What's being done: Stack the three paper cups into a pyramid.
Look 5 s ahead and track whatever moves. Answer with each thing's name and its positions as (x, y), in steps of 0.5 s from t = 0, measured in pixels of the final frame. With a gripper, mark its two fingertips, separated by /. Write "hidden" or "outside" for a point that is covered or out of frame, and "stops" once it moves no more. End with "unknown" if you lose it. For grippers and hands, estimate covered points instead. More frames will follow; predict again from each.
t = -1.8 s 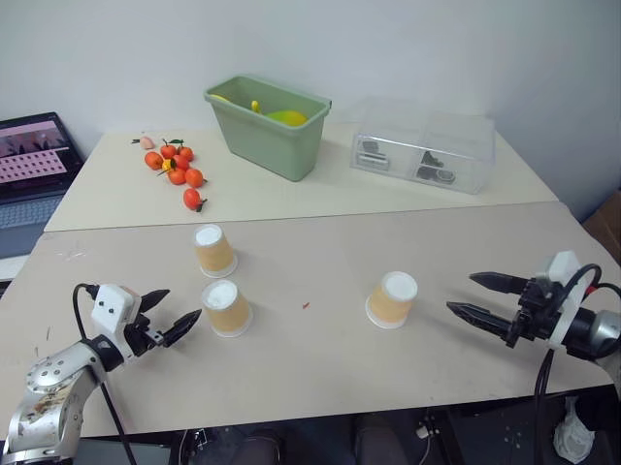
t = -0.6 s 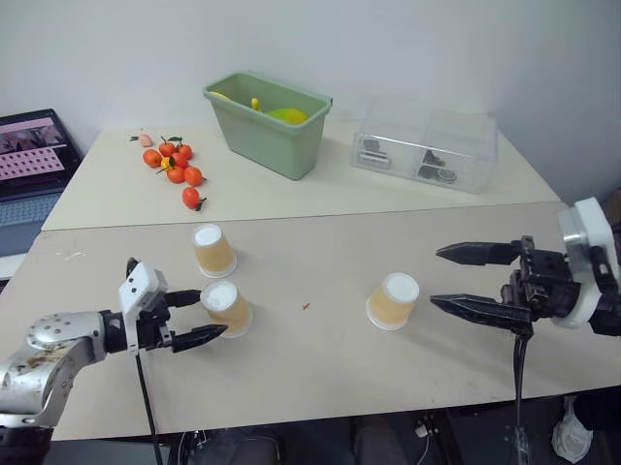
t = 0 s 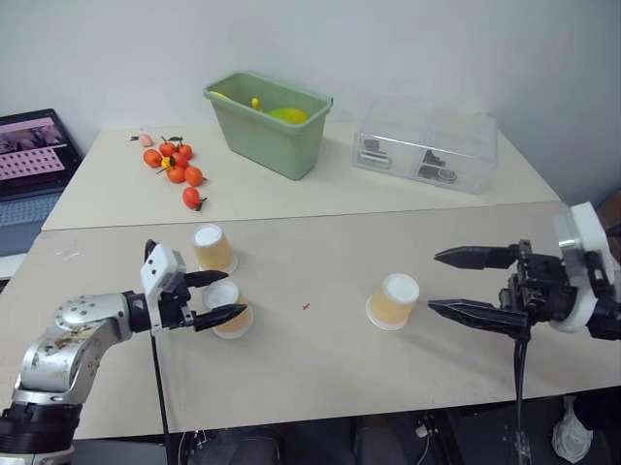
tan paper cup: (227, 309) (231, 305) (294, 287) (318, 276) stops
tan paper cup: (214, 251) (217, 250) (221, 248) (221, 248) (221, 248) (223, 247) (225, 247) (225, 247) (225, 247) (228, 247) (244, 265)
left gripper: (230, 274)/(247, 305) (234, 277)/(251, 301) (295, 258)/(314, 285) (320, 248)/(338, 276) (329, 229)/(346, 259) (271, 238)/(298, 257) (205, 257)/(244, 263) (194, 243)/(232, 251) (195, 232)/(232, 241) (212, 224)/(245, 233) (242, 238)/(264, 252)
right gripper: (434, 257)/(427, 302) (434, 260)/(427, 305) (434, 259)/(426, 304) (435, 261)/(424, 305) (434, 258)/(424, 303) (429, 255)/(421, 299) (423, 251)/(414, 294) (419, 236)/(405, 274) (417, 226)/(401, 263) stops

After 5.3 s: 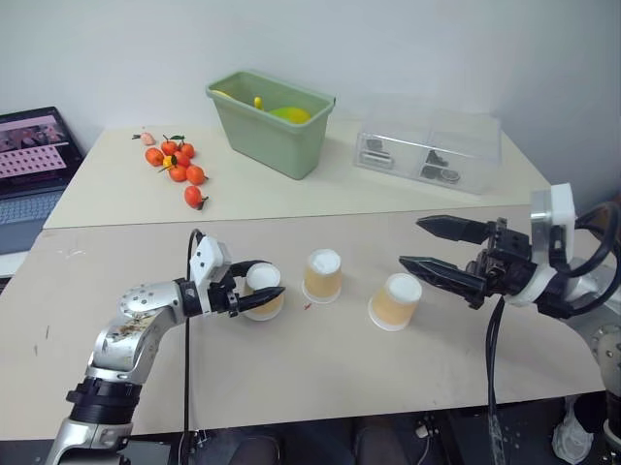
tan paper cup: (263, 292) (278, 277) (287, 274) (285, 276) (284, 276) (282, 276) (282, 276) (282, 276) (282, 276) (279, 276) (275, 276)
tan paper cup: (395, 302) (395, 302) (395, 302) (395, 302) (393, 302) (391, 301) (389, 286) (384, 249) (378, 212) (336, 229) (310, 237)
left gripper: (271, 263)/(286, 289) (284, 248)/(299, 272) (291, 241)/(306, 268) (270, 239)/(291, 267) (246, 267)/(266, 302) (260, 280)/(277, 323) (259, 276)/(276, 318) (248, 277)/(268, 315) (237, 277)/(261, 312) stops
right gripper: (415, 222)/(399, 259) (418, 222)/(400, 258) (423, 221)/(405, 258) (427, 227)/(409, 263) (445, 266)/(425, 296) (440, 292)/(420, 321) (415, 267)/(395, 298) (404, 223)/(385, 260) (393, 180)/(374, 221) (345, 195)/(335, 239) (311, 201)/(311, 242)

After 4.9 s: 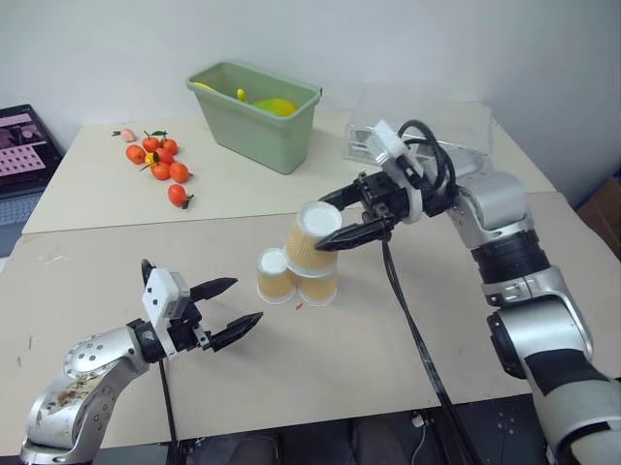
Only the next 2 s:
tan paper cup: (312, 239) (300, 239) (288, 240) (290, 244) (292, 247)
left gripper: (238, 280)/(264, 313) (238, 279)/(264, 311) (238, 278)/(265, 310) (238, 272)/(265, 303) (231, 261)/(258, 289)
right gripper: (314, 203)/(314, 247) (301, 204)/(300, 243) (287, 206)/(285, 245) (303, 194)/(307, 232) (329, 175)/(337, 214)

